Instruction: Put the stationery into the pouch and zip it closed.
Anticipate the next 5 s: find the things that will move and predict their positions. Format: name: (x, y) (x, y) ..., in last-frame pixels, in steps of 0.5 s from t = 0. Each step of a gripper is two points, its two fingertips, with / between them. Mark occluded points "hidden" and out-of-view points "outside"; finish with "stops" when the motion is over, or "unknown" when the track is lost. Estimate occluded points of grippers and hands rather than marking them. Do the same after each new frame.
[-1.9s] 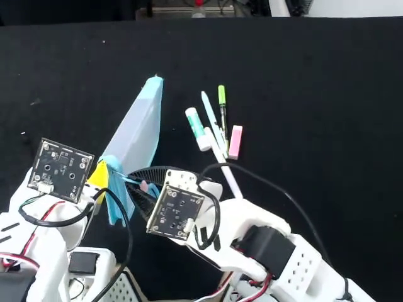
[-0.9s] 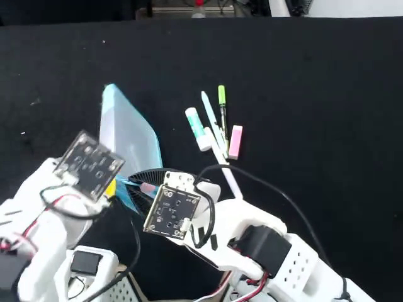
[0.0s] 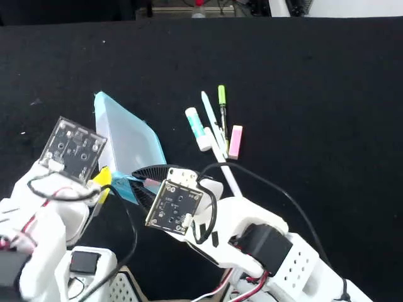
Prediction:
left gripper: (106, 166)/(81, 155) (109, 181)/(83, 169) (116, 181)/(93, 167) (117, 176)/(95, 162) (118, 173)/(101, 162) (107, 167)/(100, 163) (101, 161)/(97, 158) (98, 154)/(93, 152) stops
right gripper: (132, 174)/(129, 180) (132, 174)/(129, 180) (132, 174)/(129, 180) (132, 174)/(129, 180) (132, 174)/(129, 180) (132, 174)/(129, 180) (142, 158)/(133, 175) (155, 139)/(137, 168) (147, 133)/(129, 164) (137, 141)/(125, 168) (136, 148)/(127, 169)

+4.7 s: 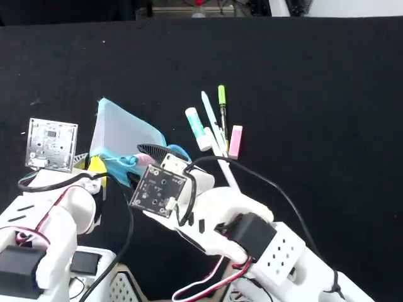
right gripper: (137, 146)/(127, 172) (135, 149)/(127, 168) (132, 152)/(127, 164) (134, 155)/(131, 162) (148, 157)/(143, 166) (144, 142)/(132, 171) (139, 134)/(126, 164) (133, 138)/(124, 164) (136, 161)/(134, 169) (149, 173)/(147, 183) (149, 150)/(142, 179)

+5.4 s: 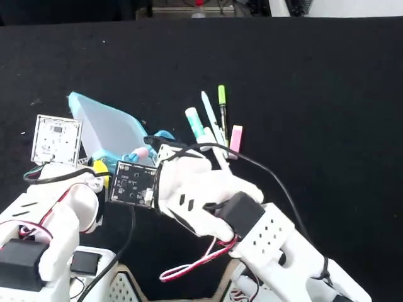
blue mesh zipper pouch: (117, 137) (118, 138) (115, 134) (112, 132) (115, 136) (112, 138) (110, 138) stops
left gripper: (99, 160)/(94, 157) (98, 160)/(93, 157) (96, 160)/(91, 157) (96, 160)/(91, 157) (97, 160)/(92, 158) (81, 155)/(77, 153) (77, 154)/(72, 152) stops
right gripper: (144, 138)/(135, 169) (152, 128)/(144, 162) (141, 137)/(135, 169) (133, 147)/(129, 172) (139, 163)/(137, 173) (152, 175)/(150, 181) (149, 170)/(145, 181) (141, 161)/(134, 180) (133, 153)/(124, 178) (133, 157)/(126, 178) (132, 161)/(127, 178)

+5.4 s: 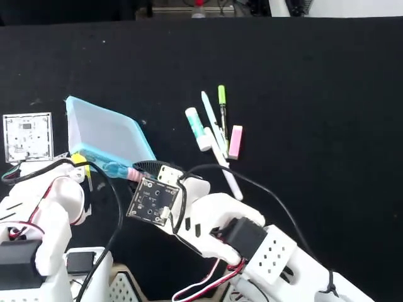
blue mesh zipper pouch: (108, 137) (108, 138) (108, 138) (108, 138) (108, 139) (109, 139) (110, 139) (114, 139) (121, 139) (127, 140) (132, 143)
left gripper: (75, 154)/(71, 152) (75, 154)/(71, 152) (75, 154)/(71, 152) (76, 154)/(71, 152) (76, 154)/(71, 152) (77, 154)/(72, 152) (78, 153)/(73, 152) (79, 150)/(74, 149) (81, 138)/(76, 137) (84, 126)/(79, 125) (91, 130)/(86, 129)
right gripper: (132, 164)/(128, 178) (133, 163)/(128, 179) (135, 161)/(127, 179) (136, 159)/(127, 180) (132, 169)/(126, 189) (134, 172)/(129, 188) (150, 163)/(145, 176) (169, 146)/(163, 158) (174, 129)/(169, 140) (180, 112)/(174, 123) (180, 113)/(174, 123)

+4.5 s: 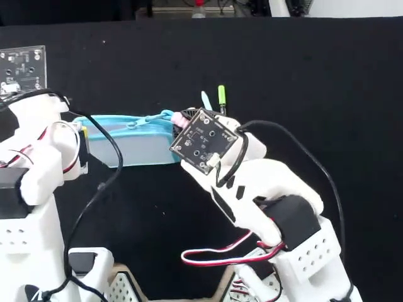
blue mesh zipper pouch: (127, 140) (132, 143) (131, 144) (128, 145) (128, 141) (128, 143) (137, 147) (144, 149) (145, 149) (146, 152) (140, 155)
left gripper: (84, 126)/(79, 125) (91, 130)/(86, 129) (91, 132)/(86, 131) (87, 137)/(82, 136) (88, 129)/(82, 128) (88, 134)/(82, 133) (97, 137)/(92, 136) (105, 139)/(100, 138) (107, 137)/(102, 136) (110, 136)/(105, 134) (104, 139)/(98, 137)
right gripper: (180, 112)/(174, 123) (180, 113)/(174, 123) (180, 116)/(174, 126) (189, 126)/(182, 137) (208, 131)/(200, 142) (210, 130)/(202, 141) (229, 124)/(212, 141) (248, 119)/(224, 139) (259, 122)/(234, 137) (258, 133)/(236, 145) (258, 133)/(236, 145)

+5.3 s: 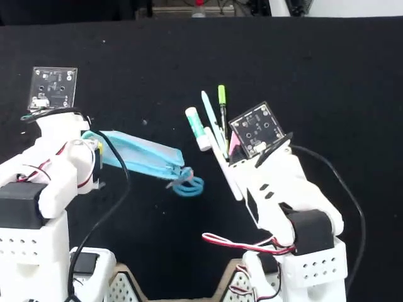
blue mesh zipper pouch: (137, 154) (129, 140) (133, 140) (141, 144) (139, 152) (131, 149) (128, 148) (126, 147) (126, 143) stops
left gripper: (100, 142)/(95, 140) (85, 125)/(80, 124) (90, 124)/(85, 123) (103, 128)/(98, 127) (98, 137)/(93, 136) (89, 137)/(84, 136) (88, 140)/(82, 140) stops
right gripper: (258, 133)/(236, 145) (258, 133)/(236, 145) (258, 133)/(236, 145) (259, 132)/(237, 145) (263, 132)/(241, 143) (279, 129)/(255, 137) (276, 129)/(252, 134) (268, 130)/(244, 131) (263, 130)/(240, 131) (259, 131)/(238, 131) (256, 132)/(236, 132)

